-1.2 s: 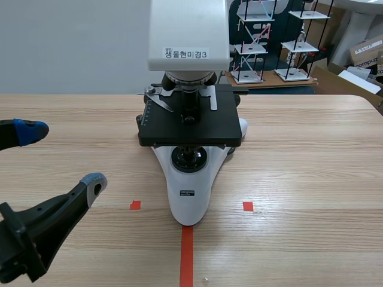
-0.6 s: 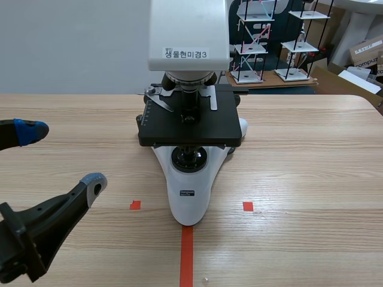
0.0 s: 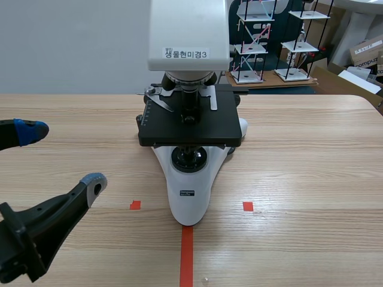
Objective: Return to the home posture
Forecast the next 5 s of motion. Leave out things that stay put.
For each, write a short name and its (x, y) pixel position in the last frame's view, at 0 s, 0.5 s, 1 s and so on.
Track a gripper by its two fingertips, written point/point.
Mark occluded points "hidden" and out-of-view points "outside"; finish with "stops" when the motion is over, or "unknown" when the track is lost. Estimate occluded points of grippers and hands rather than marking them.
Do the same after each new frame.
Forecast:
right gripper: outside outside outside outside outside outside (367, 130)/(316, 182) (363, 128)/(308, 181) stops

